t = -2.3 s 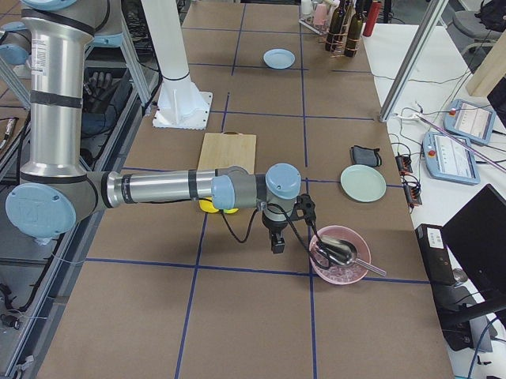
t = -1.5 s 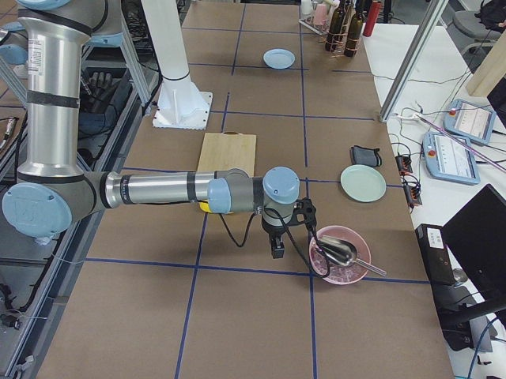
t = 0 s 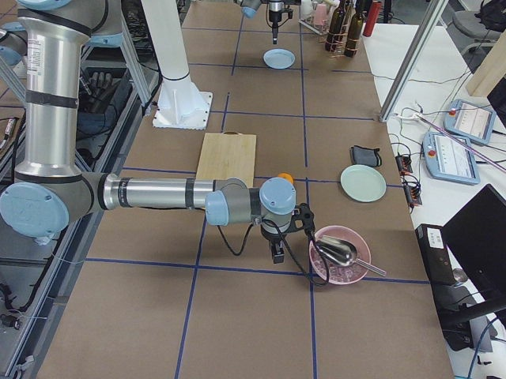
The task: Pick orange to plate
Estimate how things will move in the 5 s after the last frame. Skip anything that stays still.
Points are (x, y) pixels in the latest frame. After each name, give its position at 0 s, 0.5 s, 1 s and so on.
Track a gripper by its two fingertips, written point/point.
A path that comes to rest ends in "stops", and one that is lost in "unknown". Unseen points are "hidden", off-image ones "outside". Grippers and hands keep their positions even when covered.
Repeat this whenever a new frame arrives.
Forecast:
light blue plate: (279, 58) (279, 58) (279, 58) (279, 59) (278, 60) (283, 66) (283, 82) (271, 107) (269, 109) stops
robot's left gripper: (273, 41)/(273, 45) (275, 48)/(275, 52) (275, 51)/(275, 54) (274, 52)/(274, 54) (274, 52)/(274, 54) (281, 56)/(281, 56) (278, 77)/(278, 77) (265, 98)/(265, 98) (262, 101)/(263, 102) (261, 98)/(263, 101) (261, 96)/(263, 100)
robot's right gripper: (270, 230)/(276, 256) (269, 231)/(274, 257) (269, 231)/(274, 258) (269, 230)/(274, 257) (269, 230)/(273, 257) (268, 230)/(273, 257) (269, 228)/(274, 255) (270, 225)/(275, 251) (270, 222)/(275, 248) (276, 203)/(279, 228) (280, 178)/(281, 199)

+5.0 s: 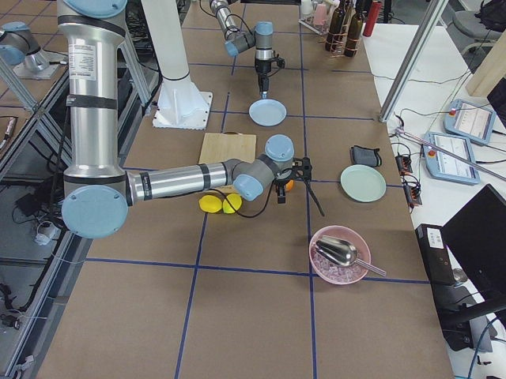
orange: (284, 182) (284, 182) (284, 182) (284, 182) (284, 181) (284, 178) (277, 149) (270, 120) (267, 111) stops
robot's left gripper: (261, 96)/(263, 100) (261, 96)/(263, 99) (260, 96)/(263, 99) (260, 96)/(263, 99) (260, 96)/(263, 99) (264, 86)/(266, 88) (270, 64)/(271, 65) (270, 43)/(269, 45) (267, 35)/(265, 37) stops
robot's right gripper: (280, 178)/(281, 200) (277, 171)/(279, 190) (282, 170)/(284, 188) (281, 172)/(283, 189) (281, 173)/(283, 190) (283, 171)/(285, 185) (285, 131)/(287, 143) (267, 107)/(268, 119) stops

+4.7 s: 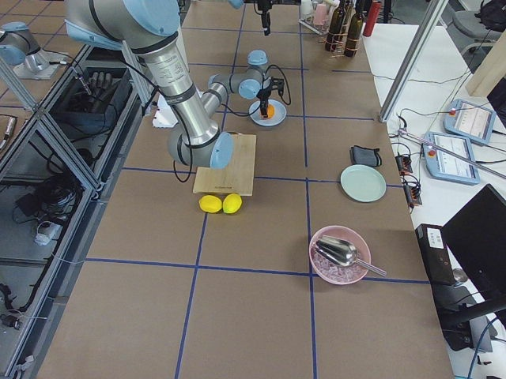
robot's left gripper: (267, 35)/(265, 37) (267, 36)/(265, 38) (267, 36)/(265, 38) (270, 25)/(266, 28) (273, 9)/(269, 13) outside outside stops
robot's right gripper: (266, 107)/(266, 117) (268, 101)/(267, 114) (273, 93)/(271, 108) (276, 135)/(279, 152) (278, 183)/(285, 205) (265, 209)/(271, 235) (263, 216)/(267, 243) (262, 219)/(265, 245) (262, 219)/(266, 245) (265, 217)/(268, 243) (266, 218)/(270, 244)

